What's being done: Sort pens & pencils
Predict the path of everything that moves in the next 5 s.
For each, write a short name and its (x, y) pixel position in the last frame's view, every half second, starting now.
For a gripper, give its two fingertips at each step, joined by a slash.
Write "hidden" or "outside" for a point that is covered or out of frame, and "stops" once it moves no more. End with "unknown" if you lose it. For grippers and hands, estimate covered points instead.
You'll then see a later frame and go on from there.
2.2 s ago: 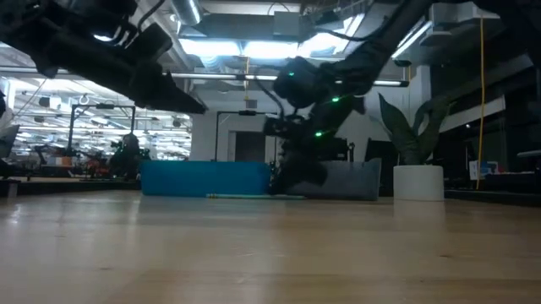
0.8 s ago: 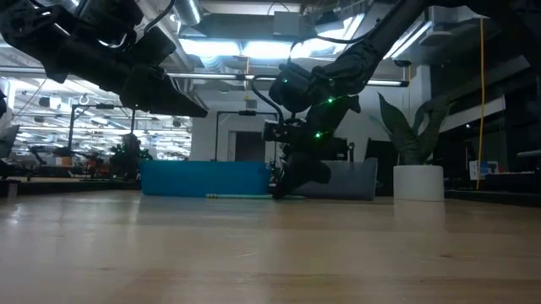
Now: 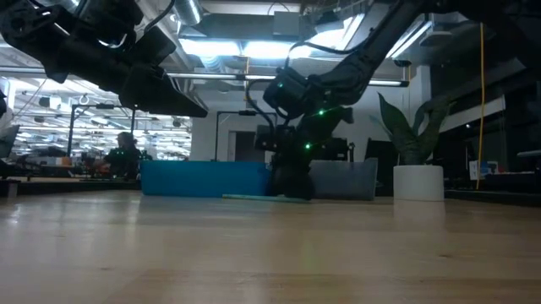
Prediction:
mint green pencil: (266, 198) (266, 198) (262, 200) (257, 204) (251, 207) stops
robot's left gripper: (207, 114)/(206, 115) (207, 114)/(206, 115) (207, 113)/(206, 114) (207, 113)/(205, 113) (204, 109)/(201, 109) (199, 99)/(195, 96) (215, 113)/(213, 110) (226, 161)/(224, 161) (230, 173)/(229, 172) (226, 198)/(225, 198) (219, 219)/(218, 221)
robot's right gripper: (269, 209)/(269, 207) (262, 206)/(262, 204) (253, 209)/(253, 208) (241, 208)/(241, 207) (244, 172)/(244, 171) (297, 71)/(297, 72) (327, 79)/(327, 80) (332, 93)/(332, 93) (339, 82)/(339, 82) stops

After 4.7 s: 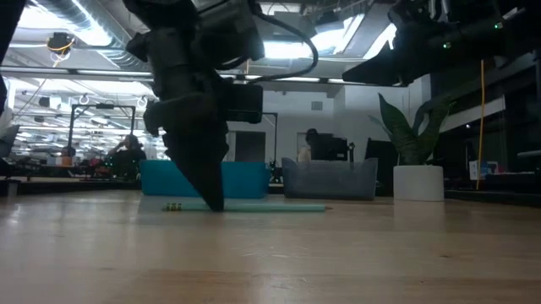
mint green pencil: (247, 207) (249, 208) (249, 208) (251, 208) (252, 209) (249, 176) (248, 151) (246, 127) (244, 103) (227, 122) (207, 147)
robot's left gripper: (221, 208)/(220, 209) (218, 221)/(216, 222) (215, 222)/(214, 223) (215, 223)/(214, 223) (215, 221)/(214, 222) (221, 179)/(220, 179) (226, 149)/(225, 149) (224, 95)/(224, 95) (225, 108)/(225, 108) (213, 125)/(213, 124) (194, 149)/(194, 149)

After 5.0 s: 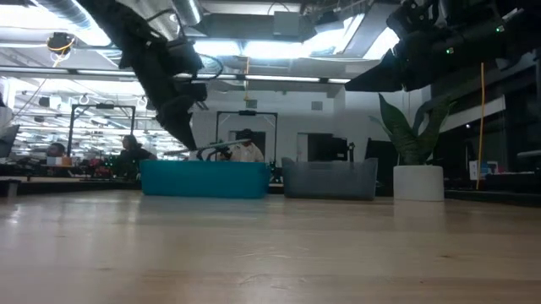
robot's left gripper: (194, 149)/(194, 149) (183, 170)/(184, 169) (183, 178)/(183, 178) (184, 178)/(185, 178) (189, 165)/(190, 165) (210, 43)/(208, 38) (164, 25)/(157, 18) (133, 27)/(123, 20) (109, 49)/(96, 42) (106, 57)/(93, 50) (106, 58)/(93, 51)
robot's right gripper: (344, 91)/(344, 91) (343, 88)/(343, 89) (343, 88)/(343, 89) (343, 88)/(343, 89) (343, 89)/(343, 89) (347, 73)/(347, 74) (401, 12)/(400, 15) (434, 4)/(431, 7) (446, 9)/(443, 12) (461, 30)/(457, 33) (496, 35)/(489, 38)

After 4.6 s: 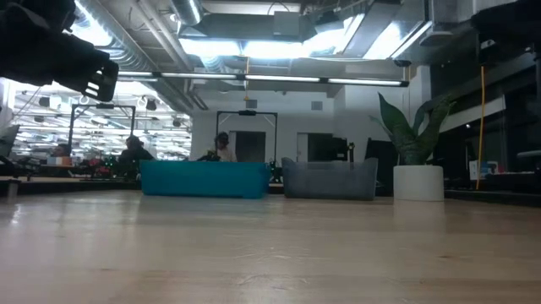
robot's left gripper: (106, 57)/(93, 50) (106, 58)/(93, 51) (106, 59)/(92, 52) (121, 10)/(110, 1) (142, 24)/(136, 16) (150, 32)/(145, 26) stops
robot's right gripper: (476, 24)/(471, 27) (509, 29)/(502, 32) (512, 46)/(505, 49) (509, 46)/(502, 49) (504, 50)/(497, 53) (490, 67)/(484, 69) stops

